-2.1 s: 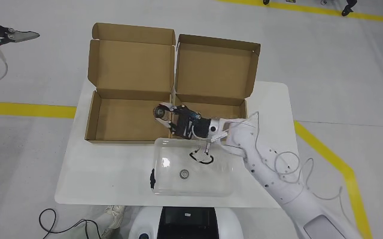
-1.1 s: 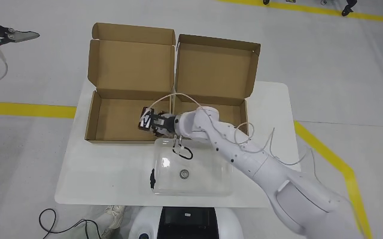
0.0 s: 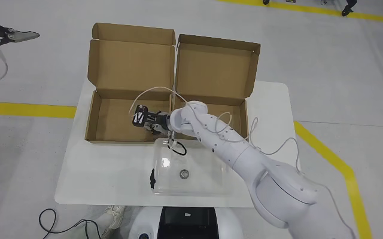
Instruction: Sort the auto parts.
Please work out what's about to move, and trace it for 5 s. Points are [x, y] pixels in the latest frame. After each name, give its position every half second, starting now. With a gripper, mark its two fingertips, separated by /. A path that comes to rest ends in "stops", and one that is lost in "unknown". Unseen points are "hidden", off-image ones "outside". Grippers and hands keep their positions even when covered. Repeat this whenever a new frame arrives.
small metal bearing: [184, 174] [184, 174] [184, 174] [184, 174] hidden hidden hidden hidden hidden hidden [184, 157]
robot's right gripper: [145, 130]/[148, 119] [135, 131]/[137, 117] [139, 142]/[142, 127] [167, 162]/[172, 142] [175, 178]/[177, 158] [179, 185]/[180, 166] [181, 185]/[182, 168] [181, 185]/[184, 167] [183, 174]/[183, 171] [182, 168]/[183, 165] [182, 161]/[183, 158]

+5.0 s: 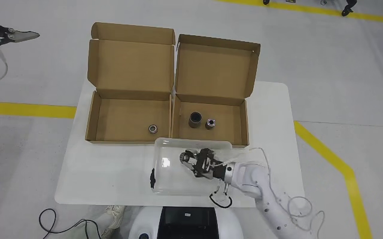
small metal bearing: [184, 157] [178, 150] [171, 132] [165, 115] [161, 102] [163, 101] [162, 103] [152, 110] [147, 114] [149, 118] [151, 122]
robot's right gripper: [182, 161]/[183, 158] [177, 155]/[178, 151] [172, 139]/[172, 135] [163, 120]/[164, 114] [161, 108]/[162, 102] [162, 106]/[163, 100] [161, 109]/[162, 105] [151, 113]/[152, 110] [145, 117]/[146, 114] [144, 119]/[145, 116] [146, 125]/[151, 114]

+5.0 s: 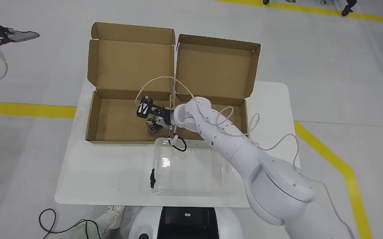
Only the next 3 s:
robot's right gripper: [146, 125]/[151, 114] [138, 123]/[142, 111] [132, 124]/[136, 108] [156, 136]/[167, 107] [190, 143]/[212, 109] [226, 147]/[257, 122] [244, 158]/[280, 139]

